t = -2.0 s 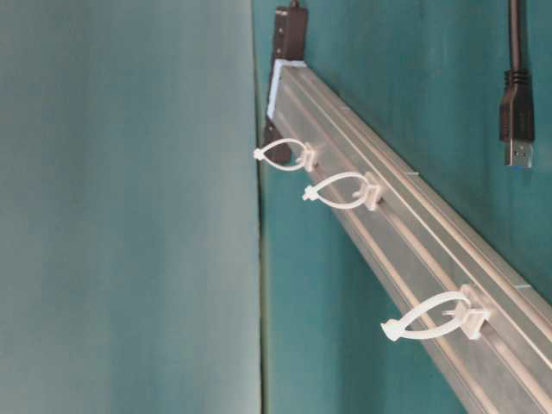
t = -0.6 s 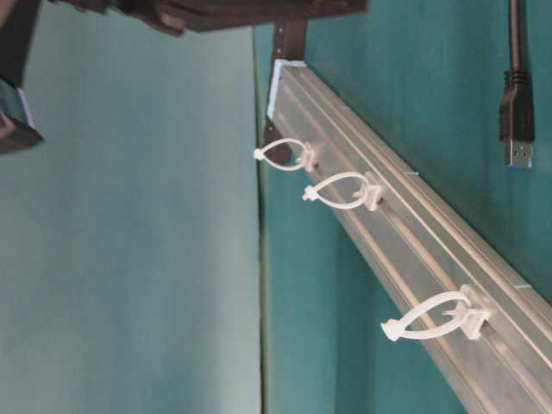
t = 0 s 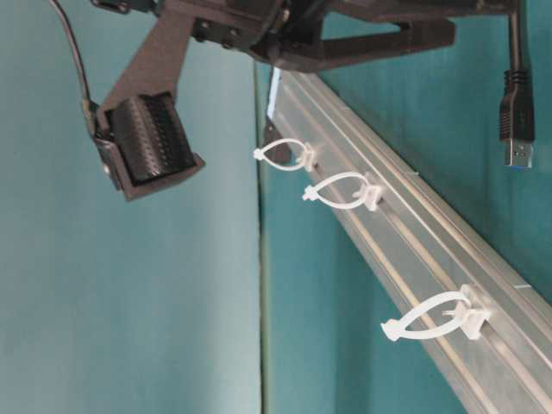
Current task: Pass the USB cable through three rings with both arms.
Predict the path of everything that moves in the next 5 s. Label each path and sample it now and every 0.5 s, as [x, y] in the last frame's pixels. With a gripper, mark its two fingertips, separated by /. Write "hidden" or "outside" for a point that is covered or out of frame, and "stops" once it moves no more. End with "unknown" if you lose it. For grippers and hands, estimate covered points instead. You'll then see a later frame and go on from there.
black USB cable: [517, 99] [517, 99] [516, 99] [515, 99] [516, 97] [508, 83] [301, 95] [203, 73] [178, 63] [189, 64] [223, 65]
black USB hub: [284, 85] [284, 85] [284, 85] [284, 85] [284, 85] [284, 85] [284, 84] [283, 82] [280, 75] [279, 67] [278, 62]
right gripper: [454, 33]/[516, 3] [491, 54]/[550, 23] [493, 55]/[542, 31] [500, 52]/[535, 36] [523, 33]/[537, 27] [517, 12]/[531, 6] [311, 48]/[320, 41] [209, 36]/[213, 28] [183, 40]/[185, 32] [191, 56]/[194, 48] [226, 77]/[230, 68]

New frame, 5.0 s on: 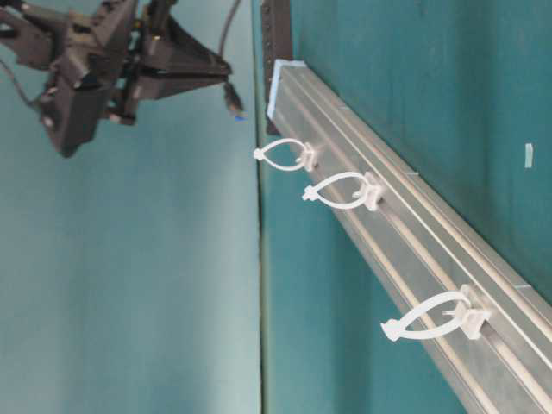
black USB cable: [224, 66] [243, 73] [257, 80] [269, 87] [275, 91] [280, 96] [284, 100] stops
right gripper: [228, 78]/[231, 69] [248, 95]/[252, 87] [262, 109]/[266, 102] [274, 122]/[279, 114] [279, 127]/[284, 120] [284, 133]/[289, 125] [287, 137]/[292, 130] stops
left gripper: outside outside outside outside outside outside outside [241, 234]/[243, 262] [295, 172]/[287, 200] [293, 148]/[286, 176] [305, 172]/[295, 183]

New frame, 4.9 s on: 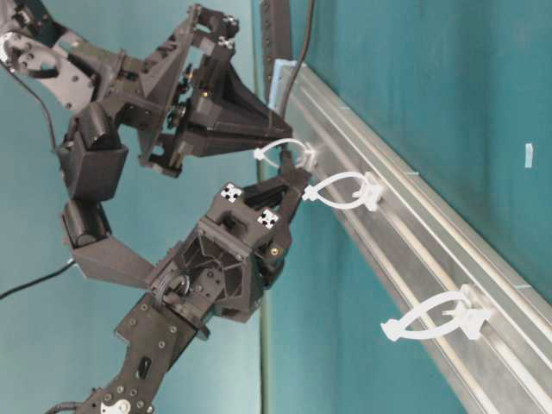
black USB cable: [285, 103] [286, 105] [296, 116] [292, 138] [289, 137] [290, 134] [292, 133] [295, 127] [298, 114] [300, 106] [301, 104]
right gripper: [288, 141]/[293, 133] [289, 146]/[294, 138] [273, 164]/[310, 128] [248, 162]/[288, 130] [245, 188]/[290, 158] [275, 195]/[305, 178] [292, 190]/[300, 183] [298, 180]/[306, 172] [307, 161]/[314, 152] [315, 149]/[322, 140] [323, 149]/[330, 139]
left gripper: [304, 171]/[294, 183] [308, 179]/[301, 184] [315, 200]/[309, 204] [308, 228]/[302, 233] [305, 227]/[299, 231] [301, 223]/[295, 228] [300, 221]/[293, 230] [285, 242]/[276, 263] [232, 350]/[225, 357] [200, 412]/[194, 412] outside

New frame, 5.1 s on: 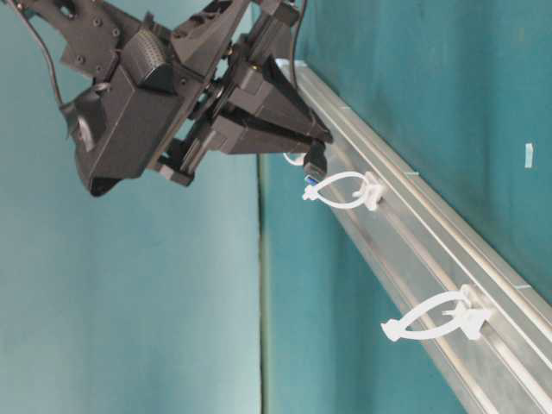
black USB cable: [301, 103] [299, 110] [293, 108] [298, 113] [301, 118] [305, 129] [312, 138] stops
right gripper: [325, 149]/[332, 139] [323, 158]/[332, 148] [317, 155]/[327, 144] [329, 162]/[338, 151] [336, 167]/[346, 155] [340, 176]/[349, 165] [348, 182]/[357, 172] [343, 187]/[352, 178] [341, 189]/[350, 180] [343, 188]/[351, 178] [346, 184]/[354, 173]
left gripper: outside outside outside outside outside outside [235, 362]/[229, 381] [311, 264]/[297, 287] [346, 221]/[329, 240] [352, 217]/[338, 230] [355, 220]/[348, 226]

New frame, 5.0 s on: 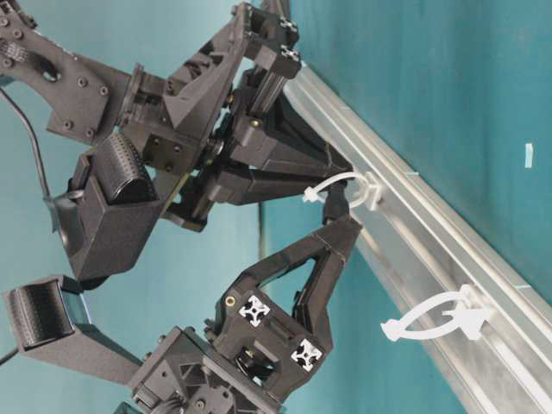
black USB cable: [310, 140] [300, 142] [311, 165] [317, 177] [317, 180] [317, 181] [319, 186] [323, 192] [324, 187] [334, 188] [347, 206]
right gripper: [346, 184]/[354, 173] [311, 190]/[357, 136] [288, 159]/[335, 107] [242, 139]/[287, 95] [283, 197]/[339, 153] [321, 219]/[354, 196] [339, 222]/[352, 212] [345, 230]/[355, 221] [354, 226]/[365, 217] [371, 223]/[383, 213] [381, 239]/[394, 229]
left gripper: [355, 220]/[348, 226] [355, 229]/[348, 234] [371, 268]/[363, 272] [379, 297]/[371, 301] [375, 297]/[367, 301] [375, 298]/[366, 302] [369, 307]/[359, 317] [348, 372]/[337, 378] outside outside outside

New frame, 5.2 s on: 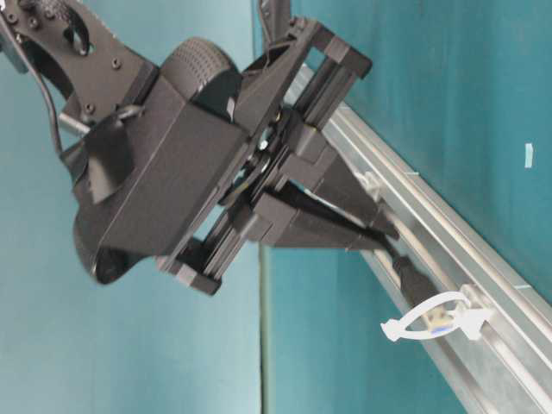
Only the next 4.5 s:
black USB cable: [352, 214] [364, 231] [377, 247] [385, 259] [388, 262] [388, 263] [391, 264] [395, 266] [395, 265] [372, 246]
right gripper: [386, 246]/[398, 235] [393, 261]/[406, 250] [400, 276]/[414, 265] [405, 287]/[420, 276] [408, 291]/[423, 280] [408, 292]/[423, 281] [410, 292]/[425, 281] [411, 292]/[427, 280] [398, 293]/[429, 256] [320, 277]/[374, 232]
left gripper: outside outside outside outside [440, 338]/[419, 359] [470, 340]/[440, 362] [486, 338]/[459, 357] [498, 335]/[476, 350] [498, 335]/[477, 351] [491, 382]/[470, 393]

